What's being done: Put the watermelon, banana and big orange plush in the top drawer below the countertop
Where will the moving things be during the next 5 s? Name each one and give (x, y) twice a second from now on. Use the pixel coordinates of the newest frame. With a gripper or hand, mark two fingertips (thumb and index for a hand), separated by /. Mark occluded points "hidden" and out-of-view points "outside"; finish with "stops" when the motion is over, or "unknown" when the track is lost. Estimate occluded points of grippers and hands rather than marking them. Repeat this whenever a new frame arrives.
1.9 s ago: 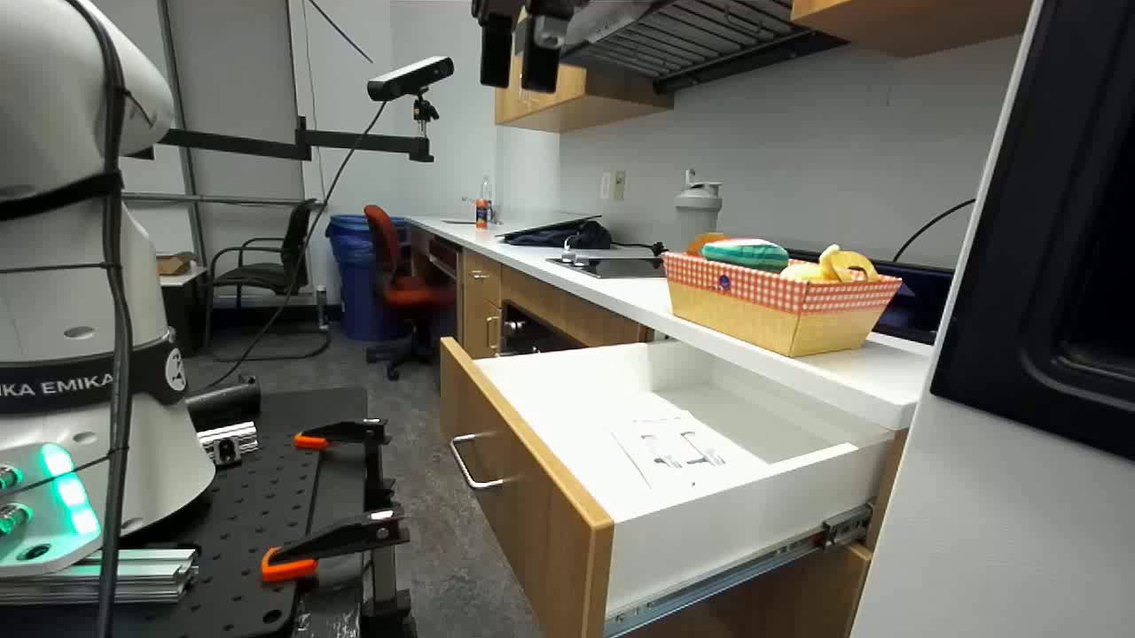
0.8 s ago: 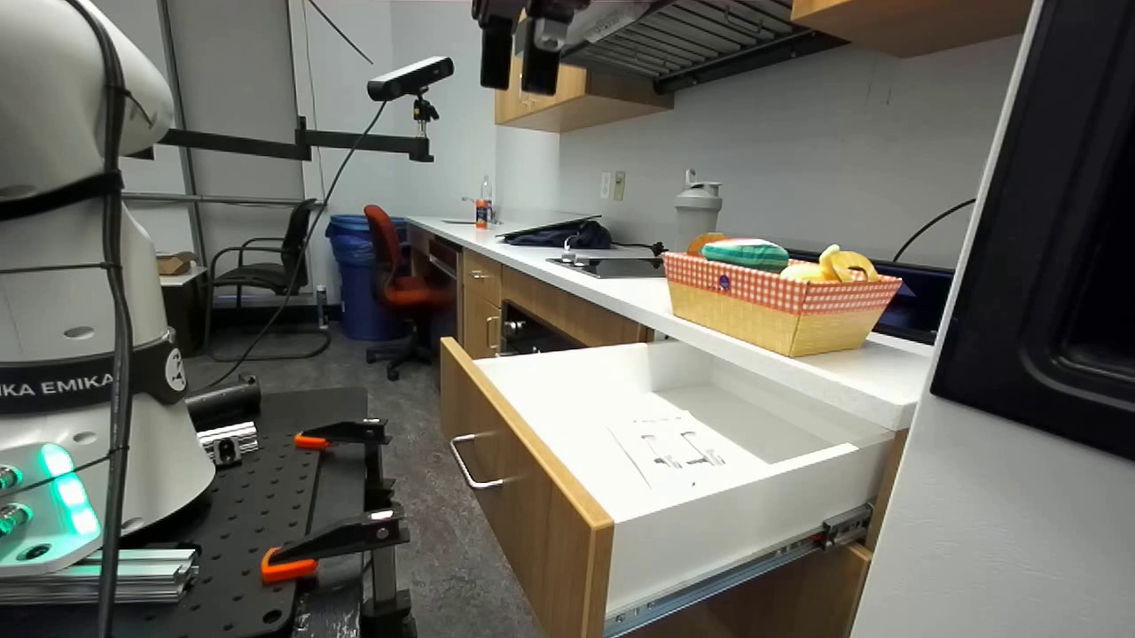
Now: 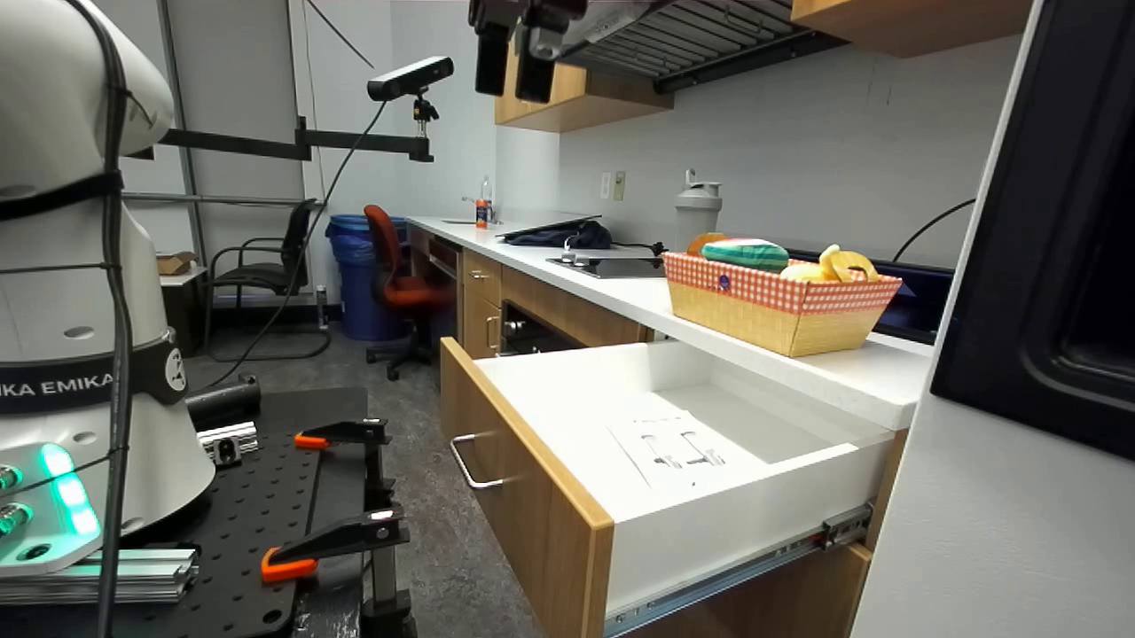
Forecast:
human hand: outside outside outside outside outside outside outside outside (153, 156)/(193, 154) (158, 171)/(201, 169) (164, 193)/(211, 193)
gripper: (529, 103)/(489, 97) (549, 55)/(503, 58) (588, 45)/(539, 53) (588, 44)/(539, 52) (588, 45)/(539, 54) (604, 68)/(551, 74) (674, 95)/(610, 102) (708, 119)/(644, 128) (740, 153)/(676, 162) (758, 189)/(697, 194) (767, 223)/(708, 224)

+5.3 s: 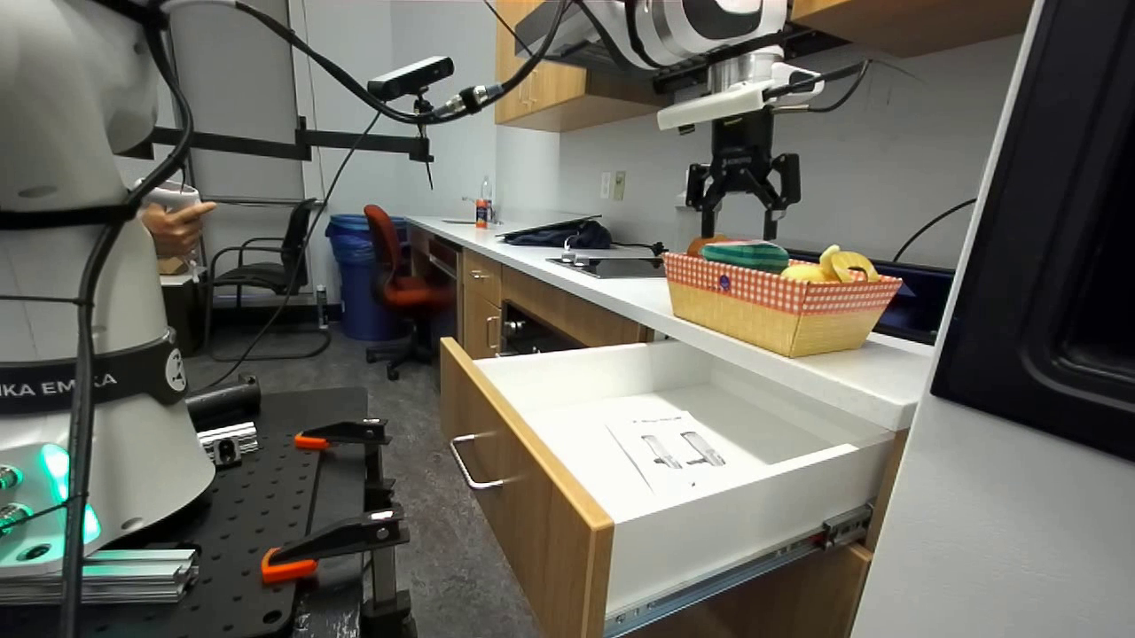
watermelon slice plush: (745, 259) (747, 258) (749, 257) (746, 240) (728, 218) (689, 230) (659, 311) (661, 442) (709, 445) stops
human hand: (167, 204)/(215, 206) (159, 196)/(201, 201) (150, 188)/(187, 197) outside outside outside outside outside outside outside (155, 192)/(201, 192)
gripper: (770, 238)/(712, 238) (775, 262)/(718, 259) (762, 279)/(732, 277) (753, 268)/(745, 268) (735, 231)/(728, 231) (688, 249)/(681, 249) (646, 290)/(633, 289) (651, 295)/(610, 290) (672, 271)/(622, 269) (730, 214)/(673, 225) (774, 197)/(714, 211)

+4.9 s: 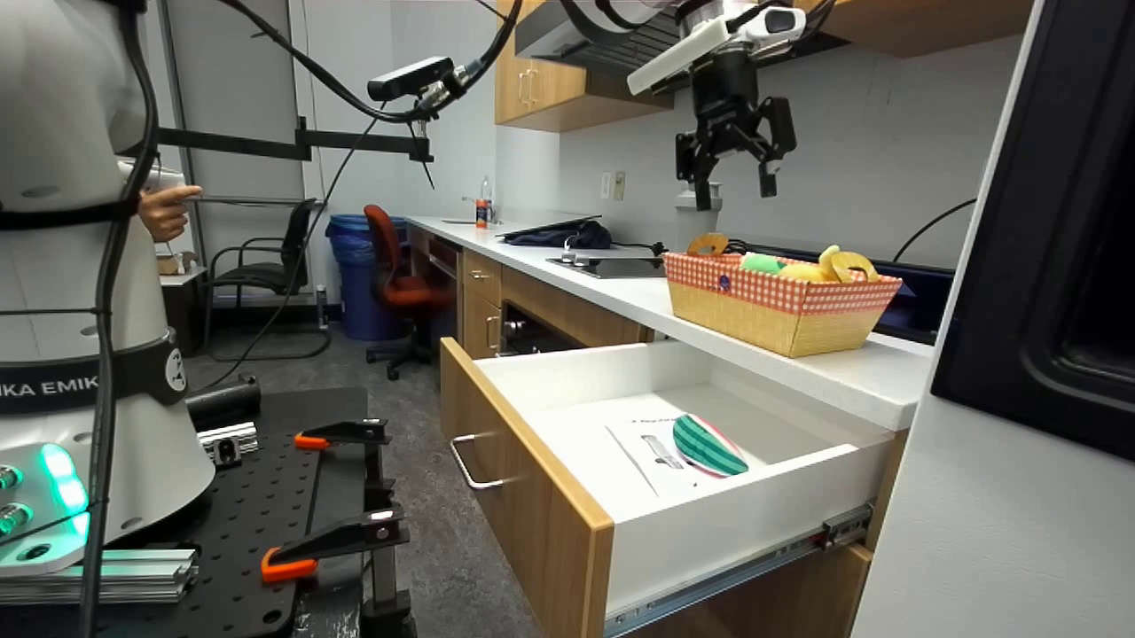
yellow banana plush: (814, 275) (814, 275) (814, 275) (815, 275) (816, 276) (807, 263) (780, 236) (728, 242) (675, 271) (636, 316) (564, 414)
human hand: (154, 190)/(200, 190) (159, 207)/(205, 210) (165, 225)/(209, 229) (162, 226)/(204, 232) (153, 217)/(193, 222) (135, 186)/(160, 193) outside outside outside outside outside
gripper: (769, 195)/(709, 209) (802, 224)/(740, 234) (818, 246)/(760, 252) (820, 273)/(775, 272) (803, 289)/(790, 288) (794, 272)/(789, 272) (765, 231)/(760, 231) (707, 238)/(703, 238) (651, 266)/(647, 266) (638, 281)/(619, 279) (654, 265)/(617, 265)

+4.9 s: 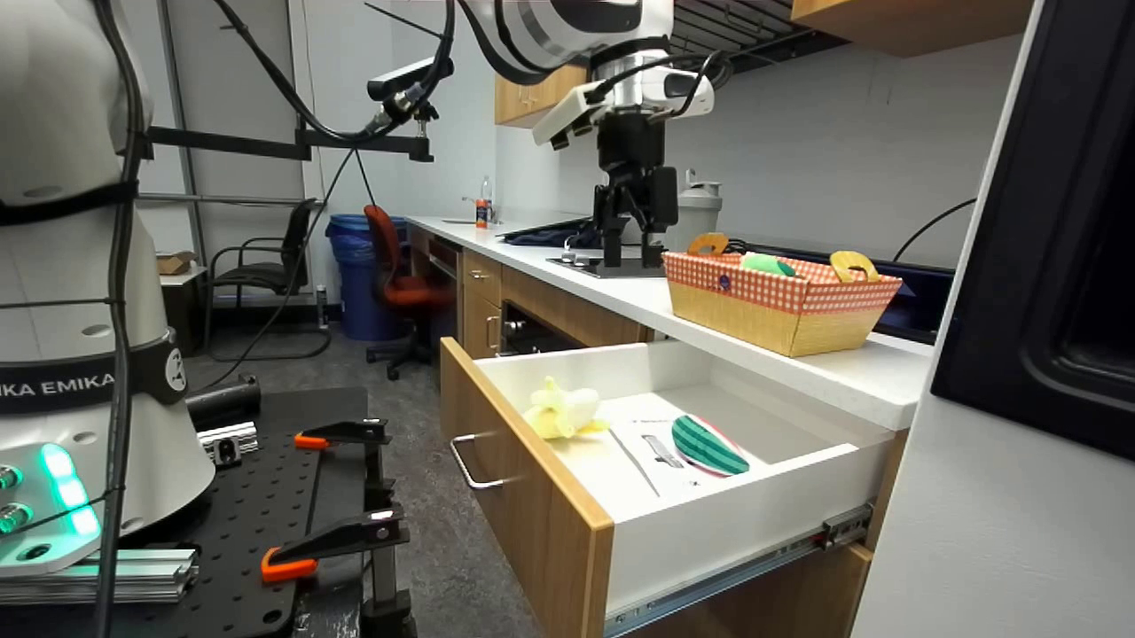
human hand: outside outside (153, 168)/(206, 174) (169, 193)/(222, 195) (176, 213)/(227, 216) (181, 226)/(230, 228) (175, 236)/(223, 239) (170, 245)/(217, 249) (162, 239)/(206, 242) (147, 213)/(183, 216) outside
gripper: (651, 268)/(615, 268) (687, 232)/(646, 236) (733, 205)/(685, 215) (774, 211)/(720, 221) (798, 238)/(743, 246) (799, 265)/(745, 268) (799, 274)/(748, 273) (798, 291)/(748, 286) (788, 309)/(749, 304) (780, 307)/(760, 304) (763, 276)/(748, 276)

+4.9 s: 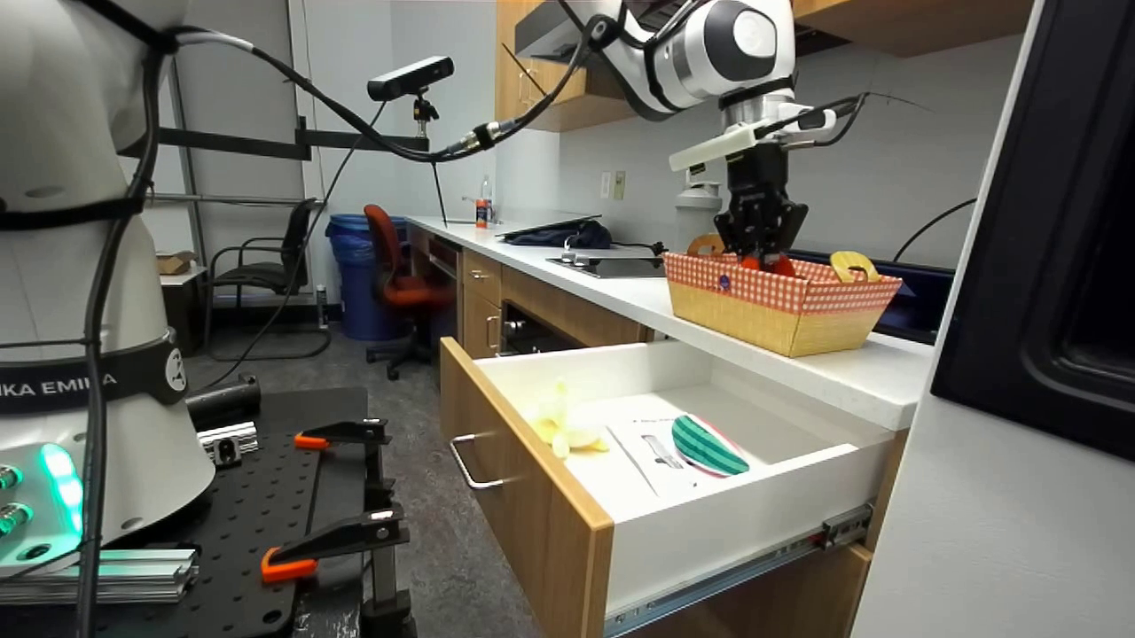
big round orange plush: (768, 276) (723, 247) (684, 232) (666, 232) (658, 271) (663, 389) (666, 429) stops
yellow basket with red checkered rim: (780, 301) (762, 301) (741, 303) (741, 303) (741, 303) (741, 303) (741, 303) (741, 303) (741, 303) (741, 303) (755, 302)
gripper: (767, 282)/(752, 281) (725, 246)/(711, 247) (681, 234)/(669, 236) (669, 227)/(657, 230) (652, 247)/(632, 251) (648, 249)/(607, 259) (642, 255)/(609, 262) (635, 267)/(626, 268) (662, 271)/(661, 271) (677, 297)/(676, 297) (700, 294)/(699, 294)

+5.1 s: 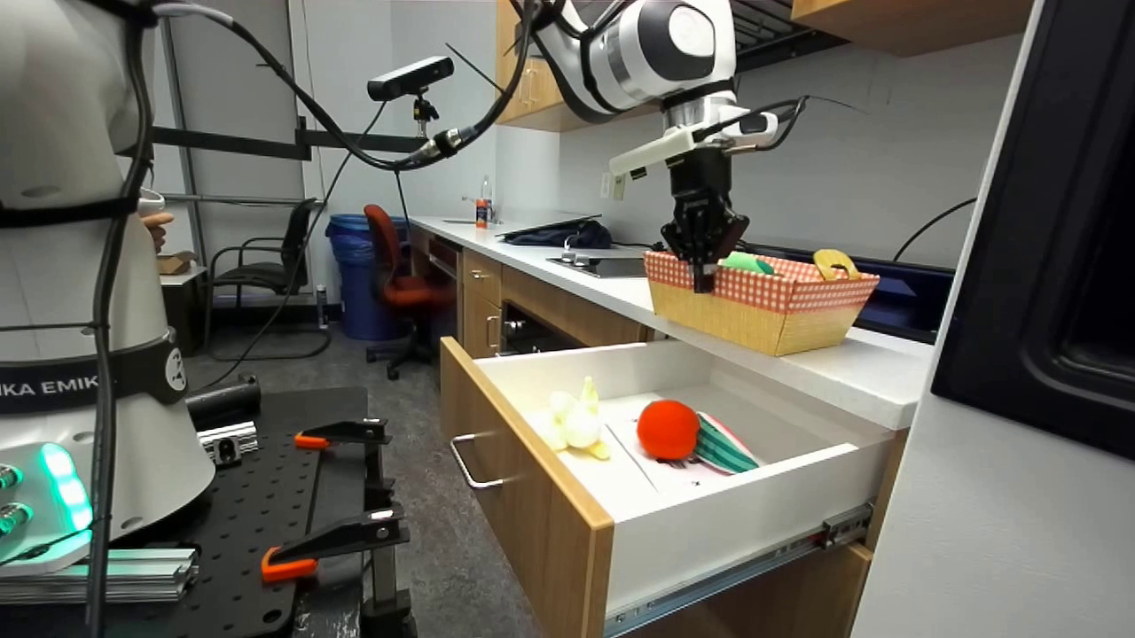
gripper: (706, 292)/(705, 292) (720, 292)/(720, 292) (728, 292)/(727, 292) (721, 286)/(720, 286) (688, 263)/(687, 263) (622, 268)/(622, 268) (596, 266)/(582, 267) (592, 246)/(558, 252) (581, 232)/(545, 241) stops

